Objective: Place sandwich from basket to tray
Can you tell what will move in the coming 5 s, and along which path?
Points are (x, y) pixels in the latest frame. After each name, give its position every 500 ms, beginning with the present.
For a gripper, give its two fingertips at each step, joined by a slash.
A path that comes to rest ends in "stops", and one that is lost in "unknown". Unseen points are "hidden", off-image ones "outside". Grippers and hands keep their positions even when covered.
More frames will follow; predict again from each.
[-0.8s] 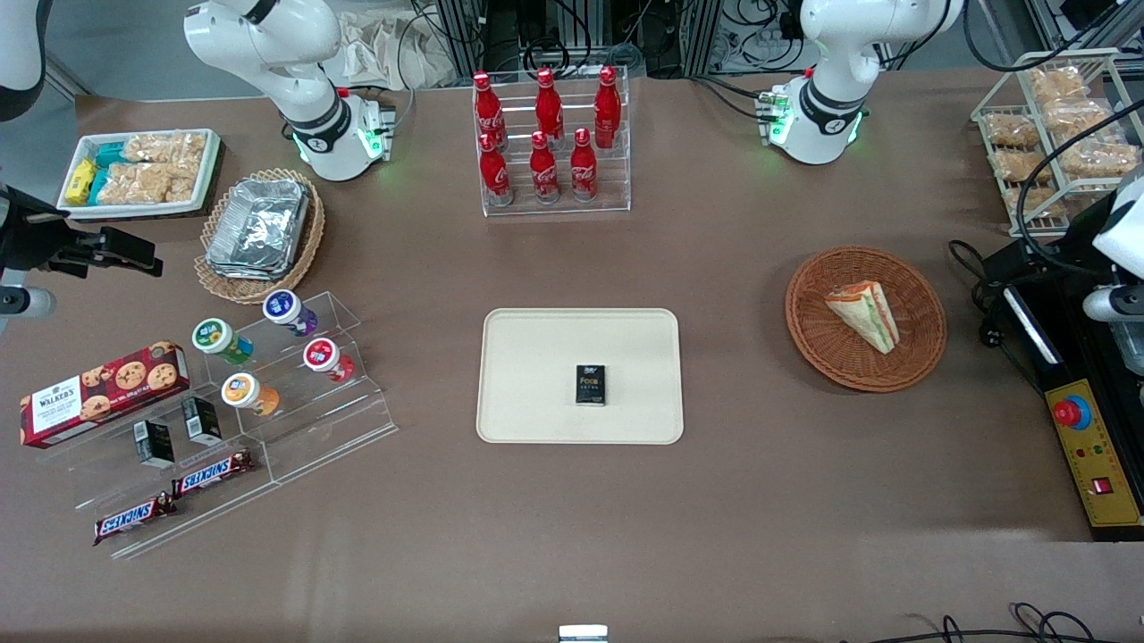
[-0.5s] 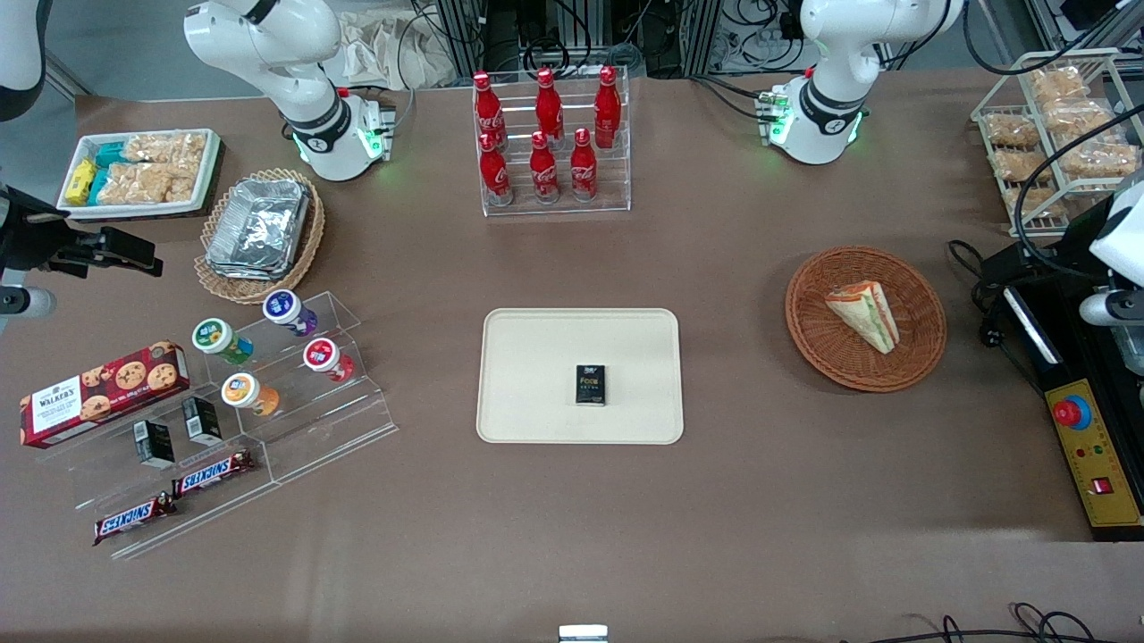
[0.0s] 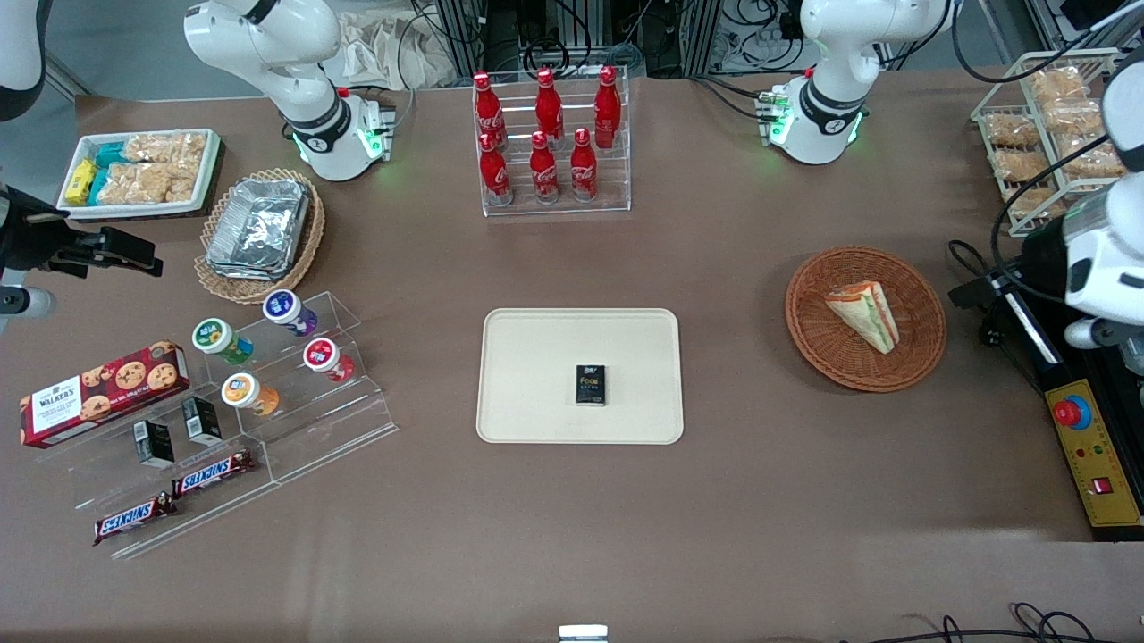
wrapped triangular sandwich: (865, 314) (865, 314) (865, 314) (865, 314) (876, 312) (893, 308) (908, 304) (827, 324) (746, 344) (680, 360) (662, 364)
gripper: (953, 303)/(1009, 274) (890, 322)/(927, 286) (861, 325)/(893, 290) (854, 319)/(885, 286) (853, 323)/(869, 306) (857, 321)/(868, 310) (906, 305)/(916, 297) (899, 311)/(912, 303) (734, 326)/(748, 323) (667, 345)/(679, 344) (656, 355)/(667, 354)

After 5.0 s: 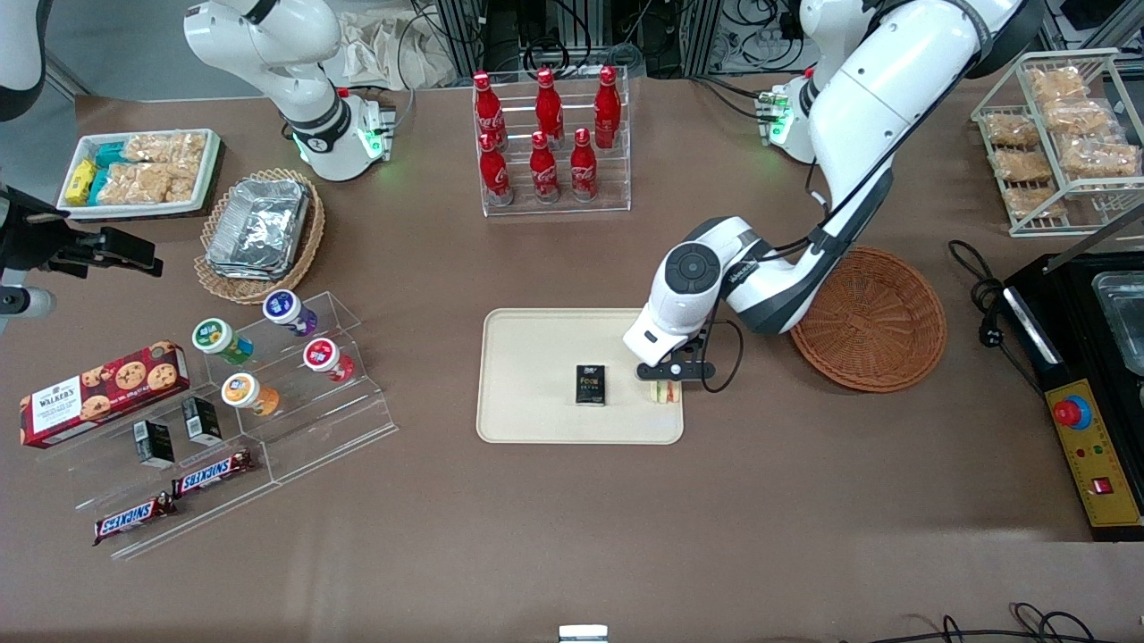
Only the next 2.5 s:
gripper: (656, 355)/(667, 354) (650, 357)/(671, 357) (651, 366)/(699, 363) (694, 379)/(748, 368) (829, 361)/(891, 343) (935, 345)/(1001, 326)

